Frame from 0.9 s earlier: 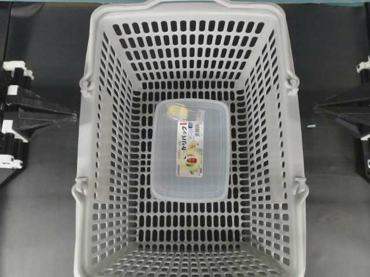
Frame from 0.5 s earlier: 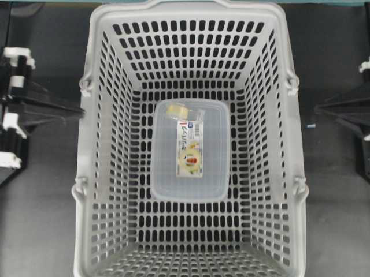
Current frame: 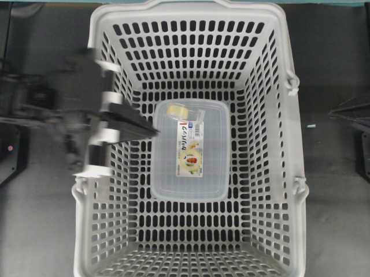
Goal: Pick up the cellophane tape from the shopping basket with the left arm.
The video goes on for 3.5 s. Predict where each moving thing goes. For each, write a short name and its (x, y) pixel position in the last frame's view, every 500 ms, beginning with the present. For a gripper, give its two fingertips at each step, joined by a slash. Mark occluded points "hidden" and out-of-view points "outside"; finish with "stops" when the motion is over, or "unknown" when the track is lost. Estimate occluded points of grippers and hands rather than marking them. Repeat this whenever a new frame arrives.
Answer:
yellowish cellophane tape roll: (191, 160) (191, 160) (191, 160) (191, 160) (191, 160) (186, 150) (181, 140) (176, 130)
robot's left gripper: (159, 131)/(159, 136) (188, 131)/(186, 150) (200, 136)/(195, 178) (192, 137)/(187, 178) (194, 140)/(189, 175) (195, 142)/(191, 167) (173, 116)/(170, 147) (179, 113)/(176, 145)
robot's right gripper: (350, 116)/(348, 103) (362, 136)/(355, 78) outside/(365, 76) (369, 136)/(362, 78) stops

